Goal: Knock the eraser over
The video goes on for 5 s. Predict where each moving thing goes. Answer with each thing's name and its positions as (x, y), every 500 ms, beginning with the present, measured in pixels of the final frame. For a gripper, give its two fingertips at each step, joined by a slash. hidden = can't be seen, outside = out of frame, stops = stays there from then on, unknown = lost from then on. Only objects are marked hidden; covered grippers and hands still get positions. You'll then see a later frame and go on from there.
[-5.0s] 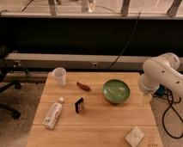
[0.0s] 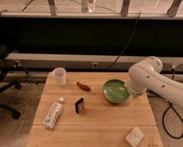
robot gripper with pale yellow fingers: (136, 105)/(133, 96) (133, 105)/(130, 96) (130, 106)/(127, 97) (127, 106)/(124, 97) (124, 107)/(121, 97) (121, 107)/(119, 98) (119, 108)/(116, 98) (116, 108)/(113, 98) (113, 109)/(110, 99) (110, 109)/(107, 99) (107, 110)/(105, 100)

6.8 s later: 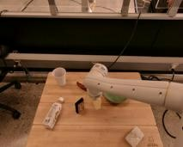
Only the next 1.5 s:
robot gripper with pale yellow fingers: (98, 109)/(95, 100) (97, 108)/(94, 99) (94, 107)/(92, 98) (91, 105)/(89, 97)

